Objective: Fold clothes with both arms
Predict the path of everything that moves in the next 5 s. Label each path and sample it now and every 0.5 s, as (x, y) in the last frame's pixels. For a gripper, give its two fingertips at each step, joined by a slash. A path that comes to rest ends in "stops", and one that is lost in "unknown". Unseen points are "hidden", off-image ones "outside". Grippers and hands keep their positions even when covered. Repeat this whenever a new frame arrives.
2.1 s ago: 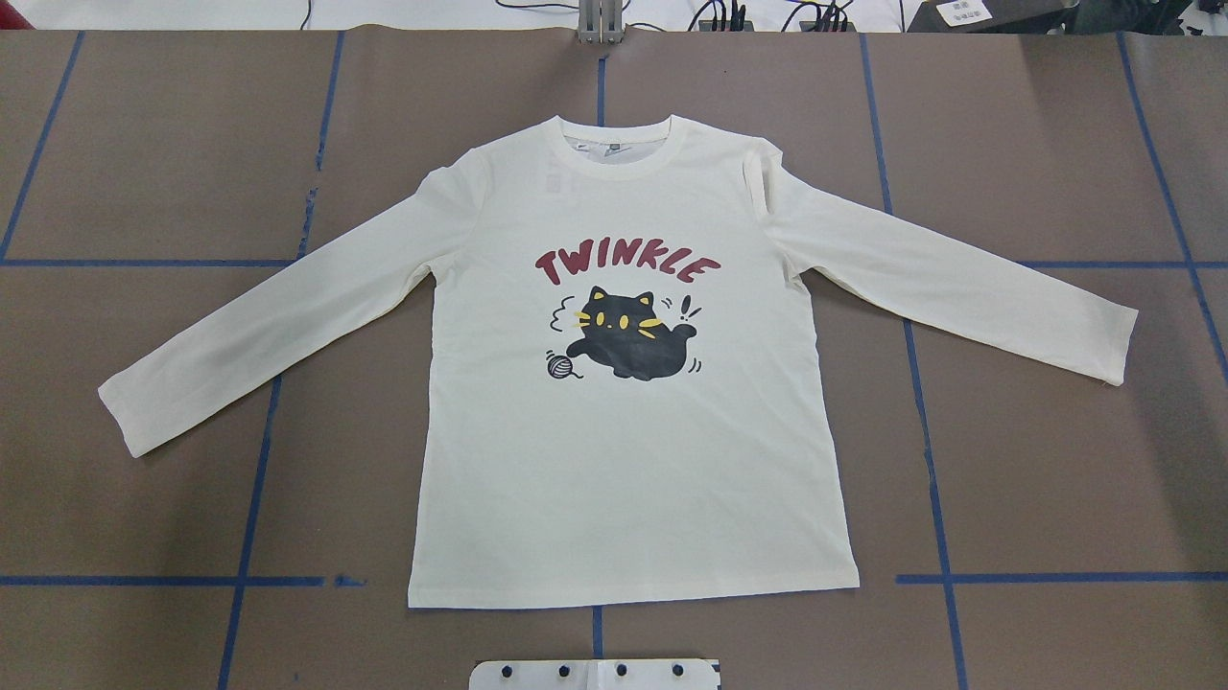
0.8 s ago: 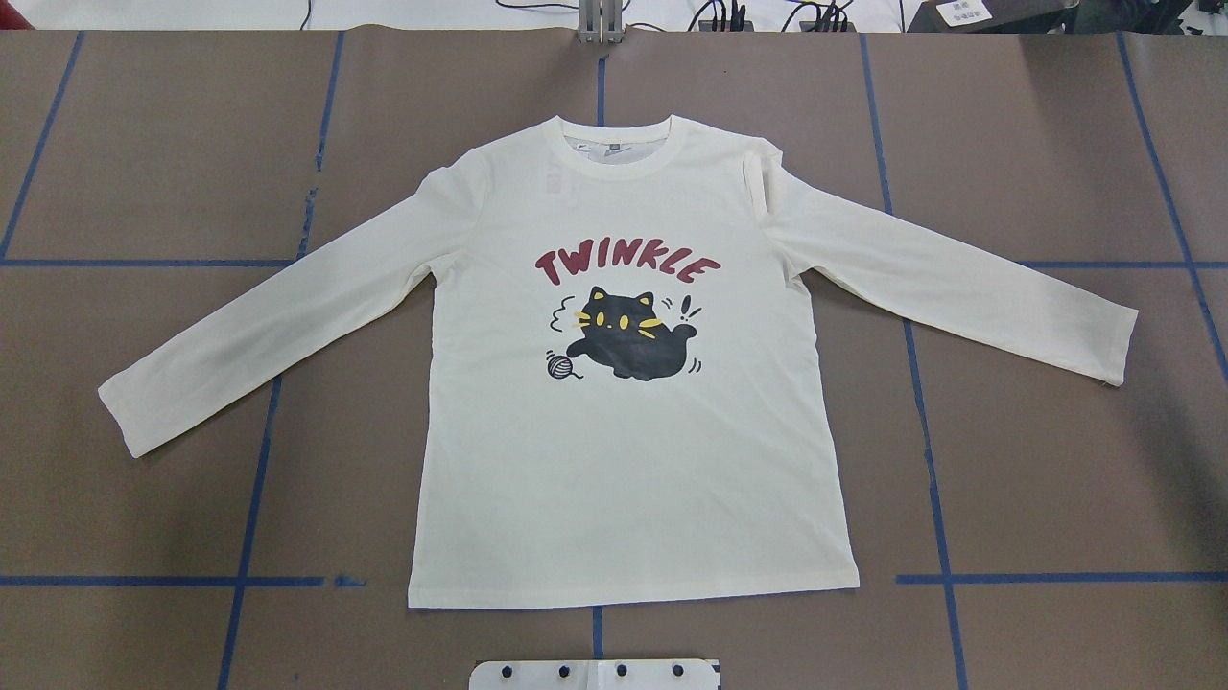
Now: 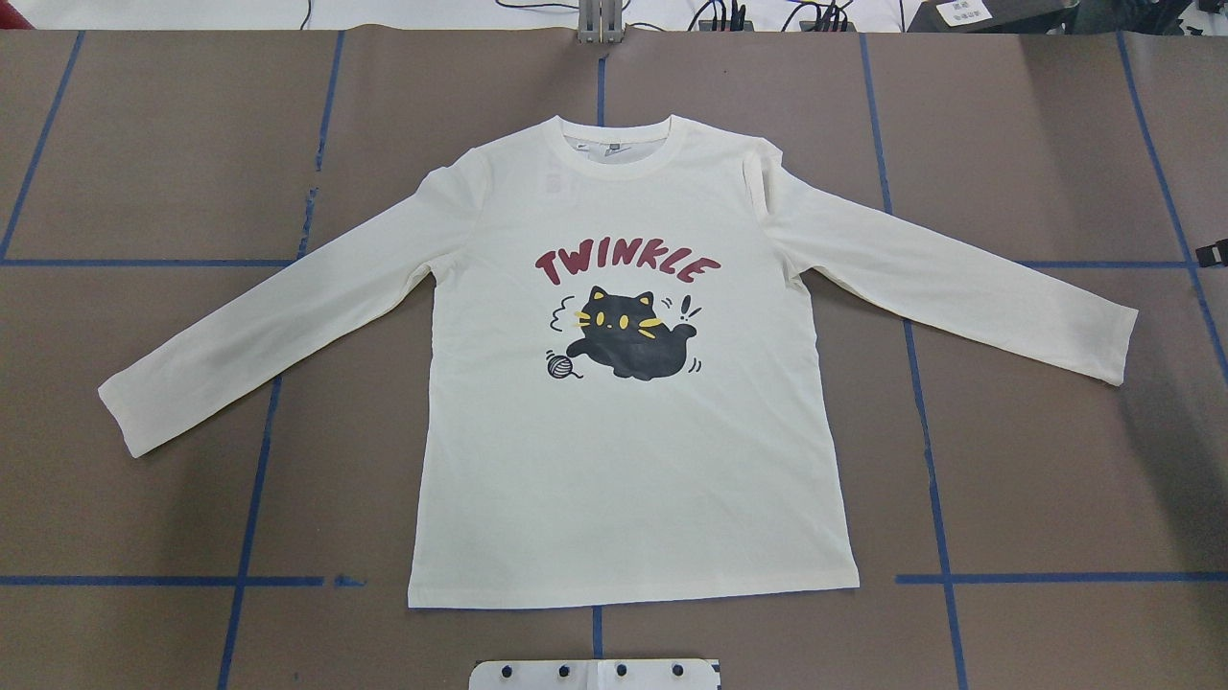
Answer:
cream long-sleeve shirt: (618, 357) (618, 357) (618, 357) (618, 357) (618, 357) (618, 357) (618, 357) (618, 356) (611, 355) (595, 356) (583, 360)
robot's right gripper: (1200, 259)/outside (1117, 290)/(1168, 285) (1112, 296)/(1156, 292) (1104, 311)/(1147, 307) (1104, 313)/(1143, 309) (1111, 311)/(1128, 309) (1105, 295)/(1106, 295) (1085, 263)/(1086, 263) (1000, 175)/(1001, 175) (779, 94)/(780, 94) (574, 108)/(575, 108)

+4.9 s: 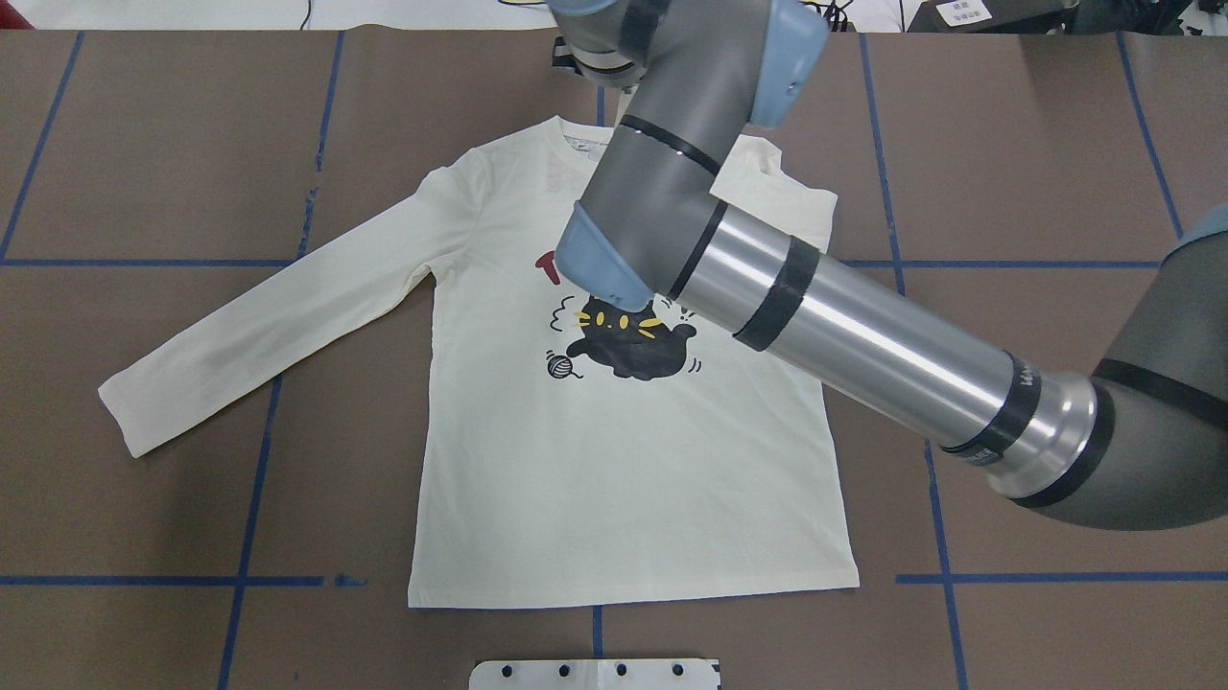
robot's left gripper: outside outside outside outside outside outside (22, 308)/(73, 347) (103, 391)/(155, 427) (118, 422)/(160, 453) (121, 425)/(160, 454) (134, 432)/(144, 439)
robot's right gripper: (618, 88)/(619, 89) (484, 154)/(485, 154) (445, 163)/(457, 164) (426, 144)/(496, 154) (557, 99)/(637, 100) (766, 116)/(844, 103) (950, 150)/(1022, 132) (1007, 171)/(1080, 152) stops

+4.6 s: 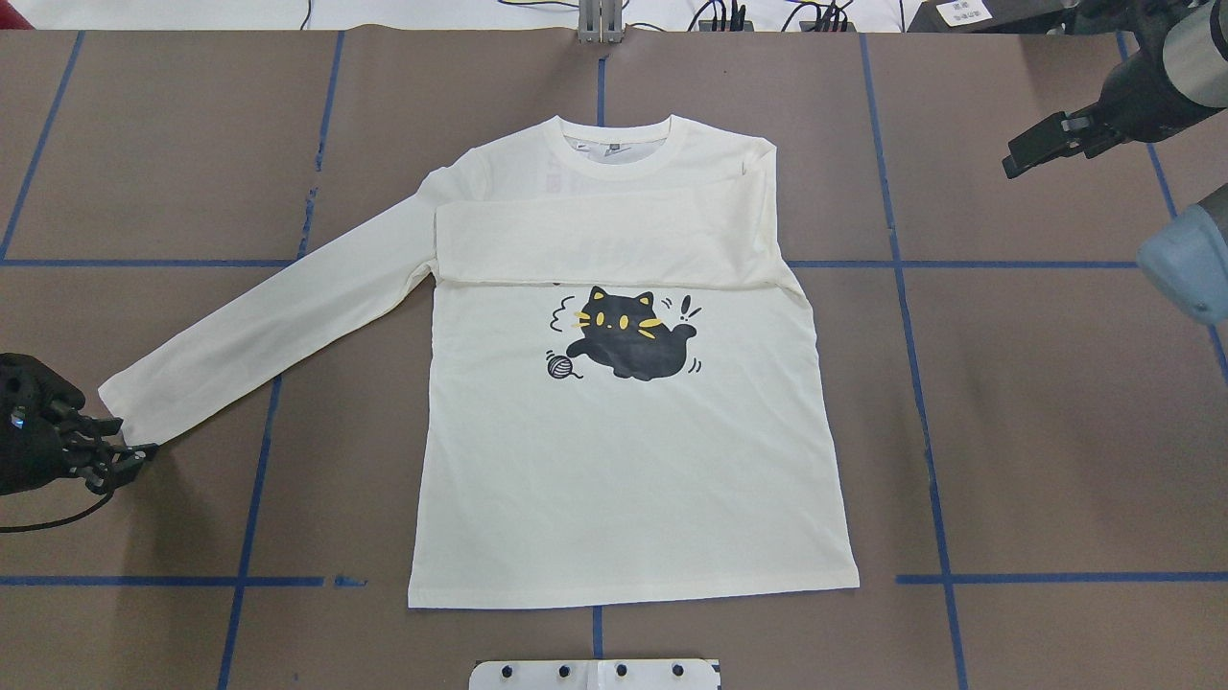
cream long-sleeve shirt: (579, 366) (583, 365) (586, 365) (599, 362) (608, 362) (625, 368) stops
robot's left gripper: (122, 425)/(158, 452) (138, 434)/(140, 435) (157, 395)/(159, 396) (239, 265)/(240, 266) (368, 168)/(369, 168) (531, 109)/(533, 109) (638, 181)/(640, 182) (697, 205)/(699, 205) (718, 208)/(751, 219) (702, 199)/(774, 216) (579, 218)/(650, 241)
robot's right gripper: (1008, 170)/(1081, 152) (1008, 171)/(1081, 152) (1022, 181)/(1096, 163) (1086, 203)/(1162, 186) (1140, 210)/(1214, 186) (1150, 209)/(1225, 186) (1152, 207)/(1226, 183) (1152, 205)/(1226, 182) (1149, 202)/(1224, 178) (1130, 193)/(1202, 166) (1044, 216)/(1115, 199)

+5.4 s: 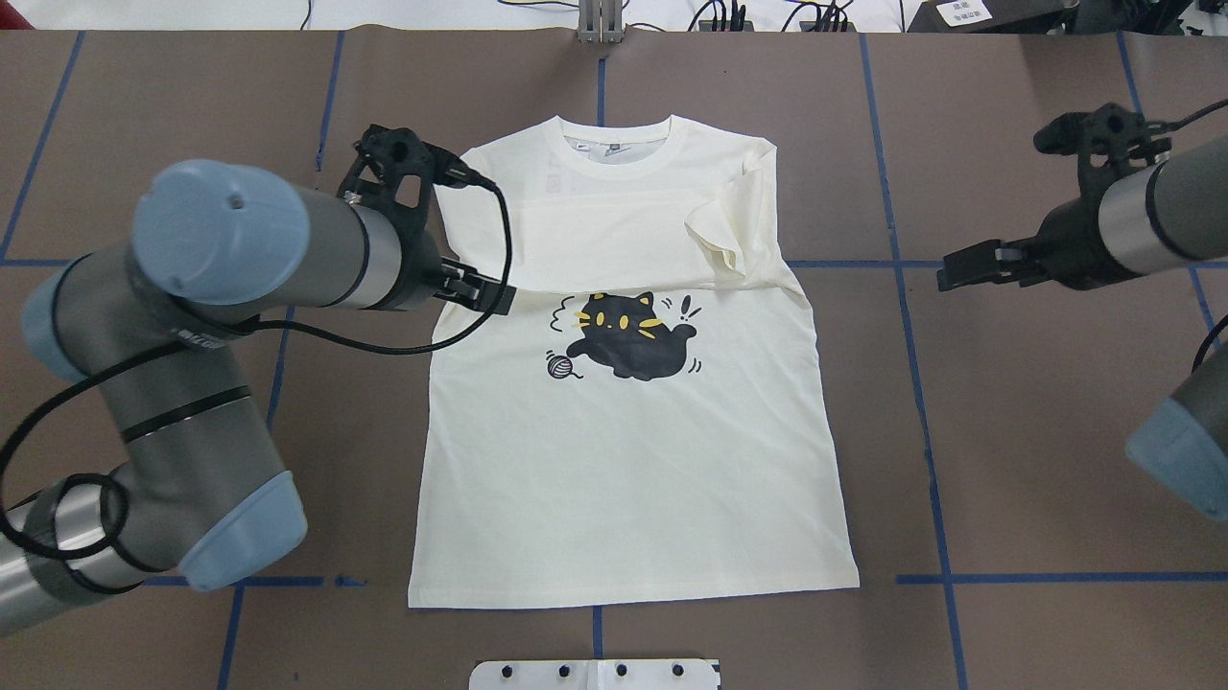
robot's left gripper: (426, 265)/(499, 294) (358, 363)/(428, 373) (376, 514)/(411, 507) (372, 576)/(406, 569) (394, 619)/(427, 611) (410, 626)/(441, 617) (408, 610)/(436, 602) (407, 596)/(431, 589) (416, 596)/(437, 590) (427, 593)/(432, 591) (428, 586)/(430, 585)
robot's right gripper: (939, 287)/(1013, 284) (898, 412)/(969, 420) (871, 494)/(939, 511) (858, 511)/(929, 528) stops

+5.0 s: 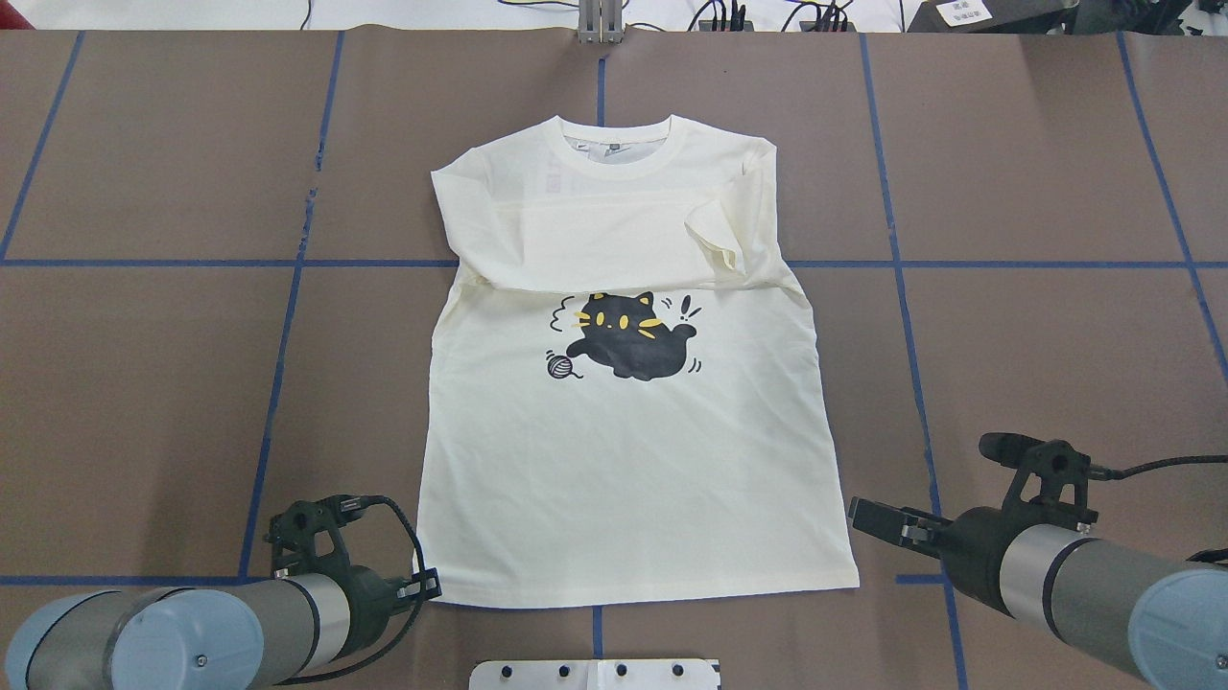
robot's left gripper: (428, 586)/(430, 585) (430, 567)/(431, 567) (432, 555)/(434, 554) (433, 553)/(434, 553) (431, 552)/(433, 551) (431, 551)/(432, 551) (431, 552)/(432, 551) (431, 552)/(433, 551) (430, 552)/(432, 551) (412, 563)/(414, 563) (360, 565)/(362, 565)
robot's right gripper: (853, 507)/(925, 526) (843, 531)/(908, 553) (825, 542)/(873, 559) (825, 552)/(867, 566) (825, 564)/(865, 576) (826, 569)/(867, 581) (830, 571)/(866, 582) (838, 576)/(846, 578) (839, 575)/(843, 576) (840, 569)/(843, 570) (887, 552)/(889, 552)

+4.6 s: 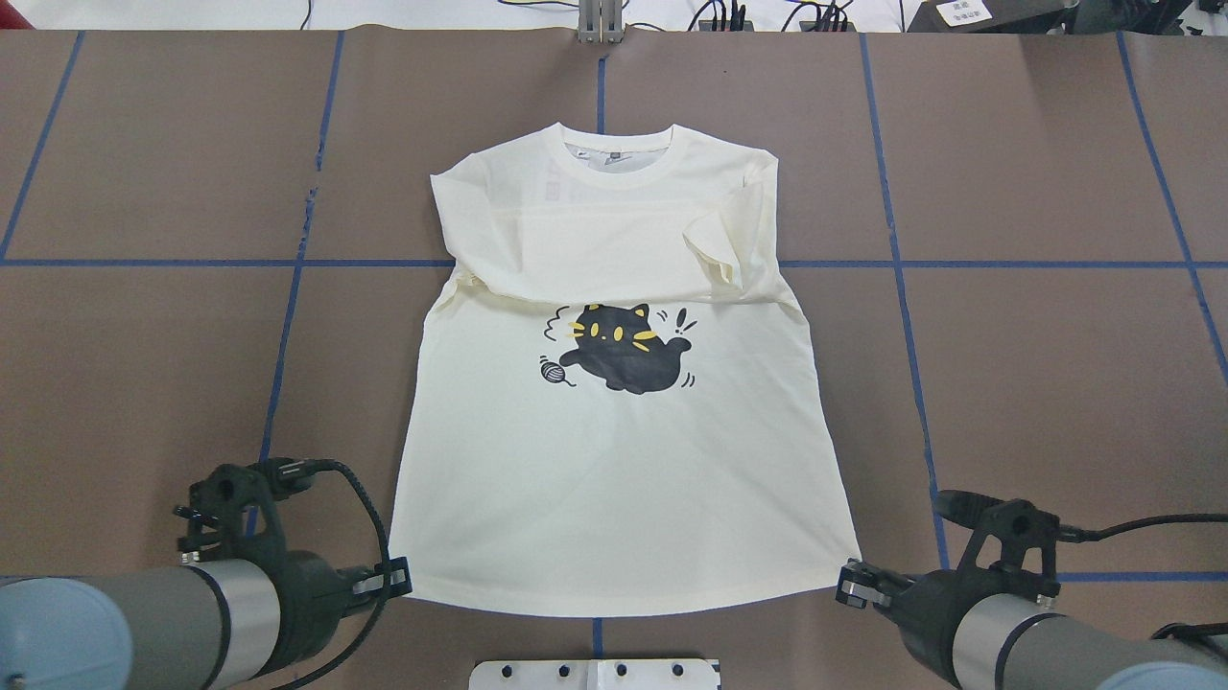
cream long-sleeve shirt: (620, 381) (610, 353) (601, 325) (593, 307) (599, 302) stops
robot's left gripper: (402, 573)/(404, 572) (362, 548)/(364, 548) (371, 336)/(373, 336) (370, 232)/(372, 232) (403, 201)/(405, 201) (405, 196)/(407, 195) (409, 193)/(422, 193) (369, 216)/(419, 223) (343, 329)/(409, 334) (384, 378)/(421, 376) (400, 385)/(433, 383)
robot's right gripper: (847, 569)/(850, 570) (888, 540)/(890, 541) (808, 379)/(810, 380) (795, 226)/(797, 226) (781, 188)/(784, 188) (771, 189)/(772, 190) (770, 194)/(773, 195) (740, 184)/(795, 196) (735, 184)/(806, 198) stops

